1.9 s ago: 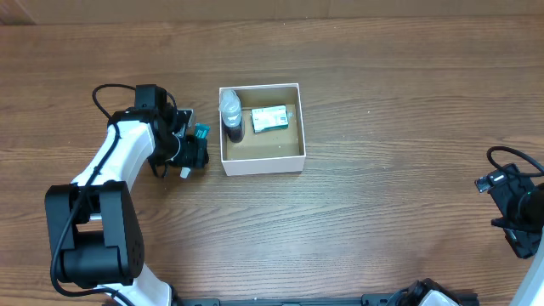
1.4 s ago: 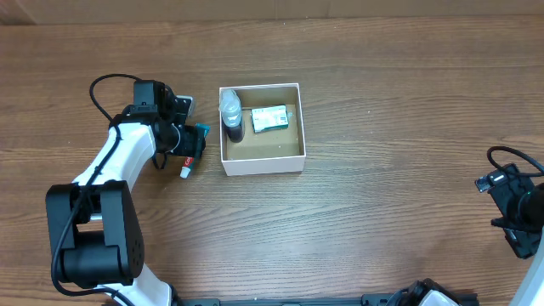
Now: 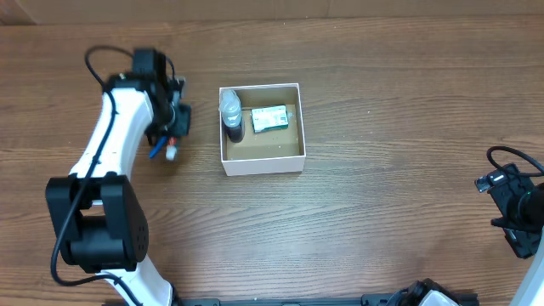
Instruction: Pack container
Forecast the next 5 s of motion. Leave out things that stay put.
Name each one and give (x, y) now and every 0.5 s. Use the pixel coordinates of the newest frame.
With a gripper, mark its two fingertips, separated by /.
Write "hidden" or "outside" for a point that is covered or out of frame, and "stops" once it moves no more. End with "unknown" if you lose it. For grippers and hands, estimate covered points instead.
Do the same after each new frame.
teal toothpaste tube: (177, 130) (220, 134) (264, 138) (260, 153) stops
blue razor: (165, 139) (165, 139) (165, 139) (165, 139) (165, 139) (165, 139) (165, 139) (166, 139) (169, 140) (174, 143) (176, 138)
robot's left gripper: (177, 134)/(180, 134) (213, 81)/(218, 83) (266, 131)/(269, 135) (257, 145)/(261, 152) (264, 101)/(273, 111) (146, 89)/(163, 91) (157, 119)/(190, 122) (165, 128)/(198, 132) (175, 134)/(188, 136) (178, 135)/(184, 136) (181, 139)/(183, 139)

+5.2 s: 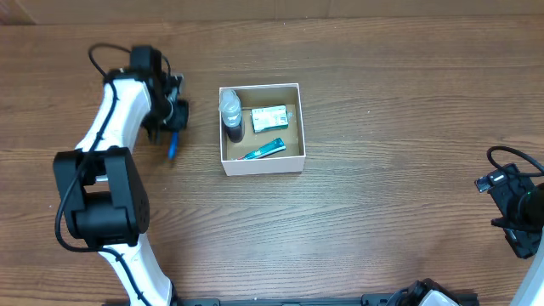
blue razor: (176, 134) (178, 65) (250, 126) (283, 155) stops
green and white toothbrush: hidden (139, 120) (139, 120) (139, 120) (139, 120) (139, 120) (139, 120) (139, 120) (139, 120) (148, 104) (156, 87)
robot's left gripper: (178, 125)/(180, 125) (184, 53)/(186, 54) (276, 104)/(279, 109) (273, 122)/(278, 129) (257, 75)/(280, 95) (118, 79)/(153, 74) (136, 111)/(165, 108) (130, 106)/(163, 105) (139, 122)/(159, 121) (161, 128)/(162, 127) (171, 125)/(172, 125)

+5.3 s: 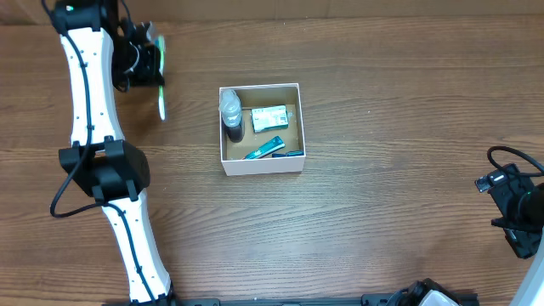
green and white toothbrush: (161, 77) (223, 60) (268, 118) (263, 143) stops
robot's left gripper: (163, 82)/(163, 82) (237, 59)/(237, 60) (262, 123)/(263, 124) (257, 138)/(263, 147) (274, 140)/(281, 153) (204, 75)/(259, 104) (114, 189)/(178, 191) (185, 203)/(228, 200) (196, 200)/(236, 197) (163, 182)/(189, 163) (142, 195)/(168, 174)

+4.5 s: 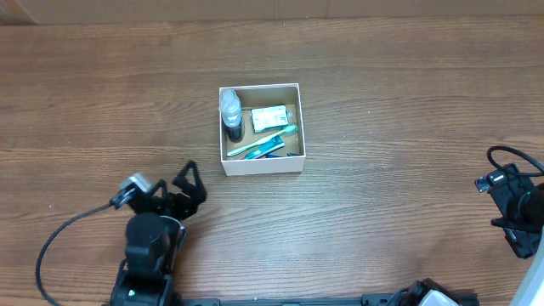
robot's left gripper: (163, 182)/(189, 163) (142, 195)/(168, 174) (126, 187)/(172, 178) (121, 186)/(169, 179) (128, 184)/(175, 179) (126, 187)/(170, 177) stops
robot's right gripper: (480, 189)/(509, 236) (480, 189)/(509, 236) (480, 189)/(509, 236) (480, 189)/(509, 236) (480, 189)/(509, 236) (480, 189)/(509, 236) (480, 189)/(509, 236) (466, 183)/(498, 226) (376, 121)/(421, 131) (381, 151)/(417, 153) (374, 175)/(411, 172)

